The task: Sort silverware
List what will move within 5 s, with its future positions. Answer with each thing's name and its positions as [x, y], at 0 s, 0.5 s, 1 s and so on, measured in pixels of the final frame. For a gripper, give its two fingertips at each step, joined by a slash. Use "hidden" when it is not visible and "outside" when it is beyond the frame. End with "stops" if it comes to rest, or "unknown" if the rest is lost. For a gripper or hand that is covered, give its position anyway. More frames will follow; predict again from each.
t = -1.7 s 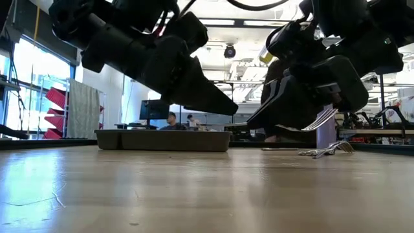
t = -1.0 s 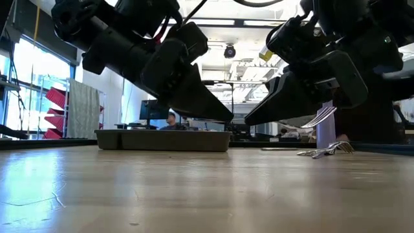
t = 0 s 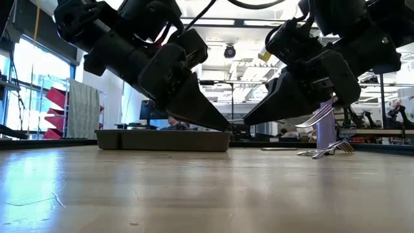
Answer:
silver fork: [267, 118] [256, 130] [212, 119] [190, 111] [183, 115] hidden hidden hidden hidden hidden hidden
silver fork: [333, 150] [333, 150] [333, 150] [333, 150] [333, 150] [333, 150] [333, 150] [333, 150] [333, 150] [342, 143] [336, 126]
silver fork: [318, 152] [318, 152] [318, 152] [318, 152] [318, 152] [318, 152] [318, 152] [318, 152] [318, 152] [354, 153] [369, 153]
silver fork: [325, 149] [325, 149] [325, 149] [325, 149] [325, 149] [325, 149] [325, 149] [325, 149] [325, 149] [317, 148] [313, 148]
robot's left gripper: [226, 127]/[227, 126] [226, 116]/[226, 116] [197, 71]/[197, 71] [188, 86]/[188, 86] [183, 90]/[184, 90] [171, 118]/[171, 118] [183, 92]/[187, 86] [173, 99]/[175, 93] [173, 98]/[176, 95] [172, 101]/[175, 98] [184, 92]/[184, 89]
robot's right gripper: [246, 122]/[245, 122] [266, 61]/[261, 67] [293, 58]/[291, 61] [292, 73]/[289, 75] [293, 74]/[290, 75] [293, 75]/[290, 77] [301, 92]/[299, 91] [326, 132]/[317, 129] [347, 144]/[333, 139] [340, 151]/[340, 150] [310, 120]/[310, 120]

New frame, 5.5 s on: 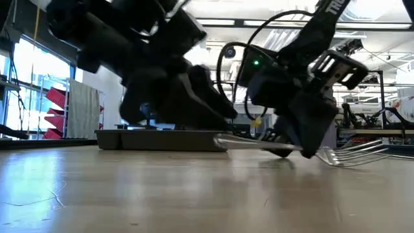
silver fork: [301, 149] [289, 151] [277, 153] [242, 144] [171, 119] [156, 117] hidden hidden hidden hidden hidden
silver fork: [369, 153] [369, 153] [369, 153] [369, 153] [369, 153] [369, 153] [369, 153] [369, 153] [366, 154] [358, 156] [351, 157]
robot's left gripper: [236, 113]/[229, 123] [250, 146]/[247, 156] [242, 157]/[241, 159] [218, 157]/[218, 157] [171, 96]/[171, 96] [161, 129]/[161, 129] [166, 126]/[166, 126] [154, 122]/[157, 120] [164, 89]/[167, 86] [181, 81]/[183, 71] [178, 78]/[181, 69]
robot's right gripper: [310, 156]/[310, 156] [288, 152]/[288, 152] [279, 154]/[279, 154] [308, 111]/[300, 122] [284, 65]/[279, 71] [299, 69]/[294, 76] [297, 71]/[292, 78] [296, 79]/[292, 84] [355, 128]/[359, 126] [353, 152]/[360, 154] [306, 101]/[303, 106]

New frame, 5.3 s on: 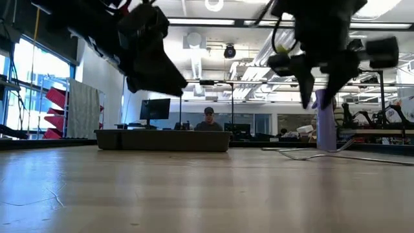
silver fork: [346, 158] [318, 157] [290, 156] [293, 157] [286, 156] [264, 142] [236, 106] [193, 112] hidden hidden hidden
robot's left gripper: [182, 93]/[186, 86] [179, 106]/[182, 101] [179, 106]/[181, 100] [179, 105]/[181, 99] [178, 104]/[180, 98] [177, 103]/[179, 97] [154, 81]/[157, 79] [146, 71]/[151, 72] [144, 75]/[149, 75] [138, 76]/[142, 76] [148, 72]/[153, 72]
robot's right gripper: [325, 110]/[310, 109] [328, 161]/[315, 162] [290, 163]/[286, 162] [285, 134]/[272, 133] [283, 159]/[267, 159] [271, 160]/[270, 160] [230, 104]/[230, 104] [191, 119]/[191, 119] [185, 118]/[185, 118] [258, 86]/[256, 89] [300, 120]/[300, 120]

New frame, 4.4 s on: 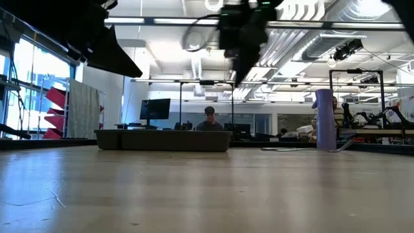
silver fork: [313, 148] [313, 148] [313, 148] [313, 148] [238, 98] hidden hidden hidden hidden hidden hidden
silver table knife: [279, 149] [279, 149] [279, 149] [279, 149] [279, 149] [279, 149] [279, 149] [279, 149] [271, 150] [260, 152] [254, 153]
robot's left gripper: [139, 74]/[142, 74] [144, 73]/[148, 73] [156, 75]/[160, 75] [156, 76]/[160, 76] [142, 66]/[146, 64] [128, 61]/[130, 58] [120, 67]/[121, 64] [114, 60]/[115, 55] [116, 63]/[118, 59] [119, 63]/[121, 60] [128, 68]/[131, 64]
robot's right gripper: [239, 83]/[238, 86] [298, 117]/[297, 117] [315, 142]/[313, 141] [313, 154]/[313, 153] [241, 103]/[241, 103] [182, 122]/[182, 122] [190, 114]/[190, 114] [258, 112]/[259, 114] [297, 149]/[297, 149] [280, 156]/[281, 156] [264, 131]/[264, 131]

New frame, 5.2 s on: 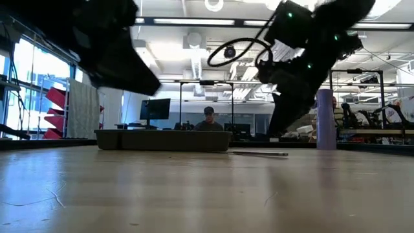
silver table knife: [252, 153] [230, 156] [223, 157] [219, 157] [219, 157] [222, 156] [224, 156] [224, 155] [223, 155] [225, 155] [228, 155]
robot's left gripper: [155, 91]/[158, 86] [186, 143]/[190, 140] [187, 154]/[189, 154] [189, 122]/[191, 118] [181, 110]/[183, 107] [175, 115]/[177, 113] [172, 116]/[173, 115] [173, 115]/[174, 113] stops
robot's right gripper: [269, 136]/[269, 136] [261, 154]/[262, 158] [260, 153]/[262, 155] [231, 126]/[224, 125] [233, 164]/[217, 158] [229, 176]/[225, 175] [225, 176]/[223, 173] [227, 173]/[223, 172] [217, 173]/[216, 173] [217, 171]/[217, 171] [215, 149]/[213, 152]

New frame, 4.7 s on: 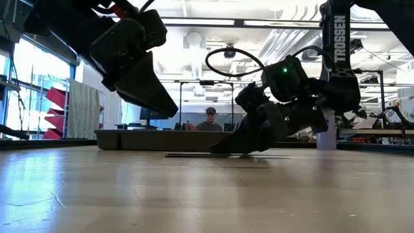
silver table knife: [227, 155] [228, 154] [231, 155] [231, 155] [233, 154] [237, 138] [236, 132] [234, 134] [232, 137] [210, 126] [167, 97]
robot's left gripper: [175, 113]/[176, 111] [175, 113]/[176, 111] [175, 113]/[177, 111] [175, 113]/[176, 111] [175, 113]/[176, 111] [191, 94]/[188, 96] [206, 113]/[203, 116] [203, 139]/[202, 142] [207, 136]/[207, 137] [197, 141]/[197, 142] [172, 80]/[172, 81]
robot's right gripper: [216, 160]/[215, 161] [217, 157]/[215, 158] [212, 137]/[210, 140] [224, 167]/[223, 166] [221, 171]/[221, 171] [226, 134]/[226, 134] [224, 131]/[224, 131] [225, 131]/[224, 131] [225, 131]/[225, 131] [226, 99]/[224, 100] outside/[271, 7]

